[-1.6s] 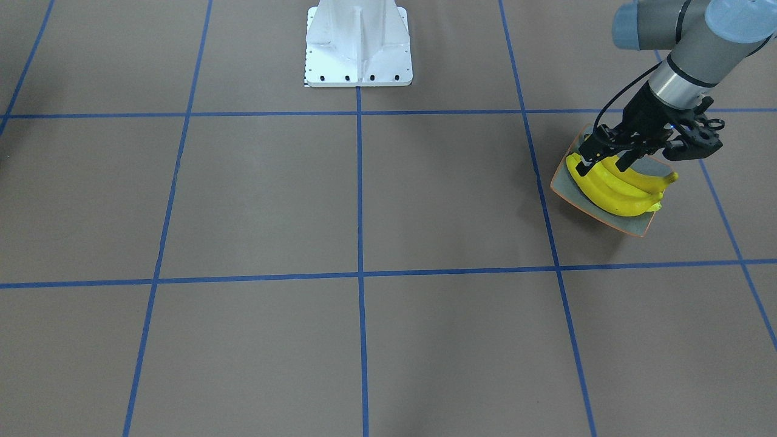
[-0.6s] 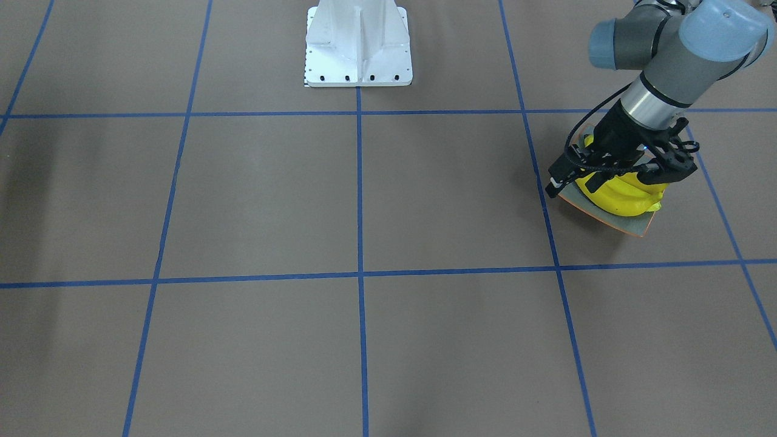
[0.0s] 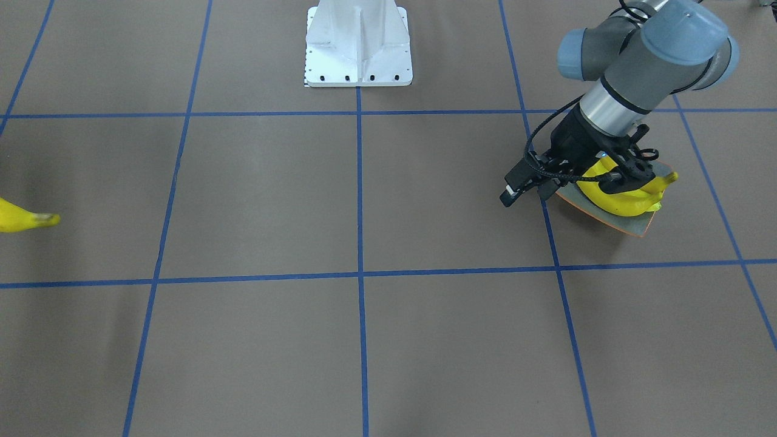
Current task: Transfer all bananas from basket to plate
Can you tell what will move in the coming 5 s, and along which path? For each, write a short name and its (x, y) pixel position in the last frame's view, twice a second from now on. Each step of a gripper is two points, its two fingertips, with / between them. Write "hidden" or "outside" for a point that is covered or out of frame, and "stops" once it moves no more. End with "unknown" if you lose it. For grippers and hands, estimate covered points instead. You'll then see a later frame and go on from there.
yellow banana: (7, 212) (72, 212) (136, 212) (215, 193) (299, 167) (325, 148) (344, 132) (350, 122) (356, 113) (356, 109) (356, 106)
robot's left gripper: (542, 197)/(507, 202) (533, 199)/(499, 205) (533, 200)/(499, 205) (505, 190)/(472, 194) (453, 163)/(426, 163) (428, 146)/(403, 141) (395, 132)/(370, 120) (373, 131)/(349, 116) (367, 132)/(343, 117) (362, 130)/(339, 116) (361, 133)/(339, 120)
robot's right gripper: outside (32, 188)/(13, 201) (124, 203)/(103, 212) (224, 185)/(207, 194) (297, 154)/(283, 165) (328, 134)/(316, 146) (344, 119)/(334, 132) (353, 108)/(344, 120) (354, 102)/(345, 115) stops

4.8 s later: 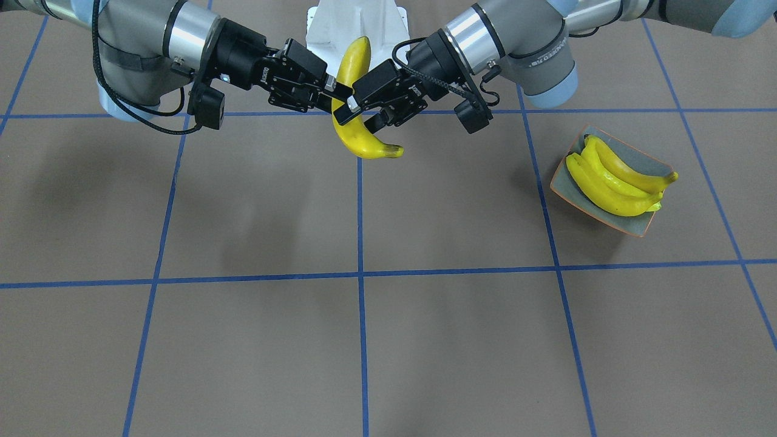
yellow banana: (356, 107) (355, 105) (355, 103) (364, 104) (430, 125) (496, 146) (560, 166) (577, 169) (593, 172) (600, 177) (596, 183)
robot's left gripper: (362, 132)/(339, 119) (358, 133)/(337, 121) (349, 132)/(334, 123) (347, 129)/(335, 122) (397, 147)/(388, 142) (506, 177)/(496, 177) (560, 190)/(549, 194) (597, 190)/(584, 196) (610, 190)/(598, 197) (601, 199)/(589, 208) (599, 199)/(588, 208)
robot's right gripper: (352, 97)/(344, 110) (351, 96)/(342, 109) (350, 94)/(342, 107) (343, 76)/(329, 103) (301, 86)/(289, 114) (229, 143)/(213, 166) (145, 195)/(120, 213) (33, 221)/outside outside stops

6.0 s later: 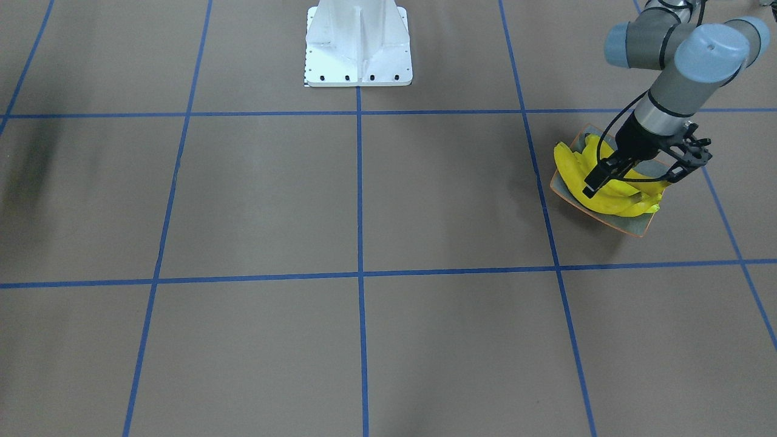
robot's left gripper: (615, 180)/(588, 196) (684, 169)/(643, 170) (758, 174)/(712, 164) outside/(738, 170) outside/(752, 178) outside/(758, 177) outside/(759, 177) outside/(759, 177) stops

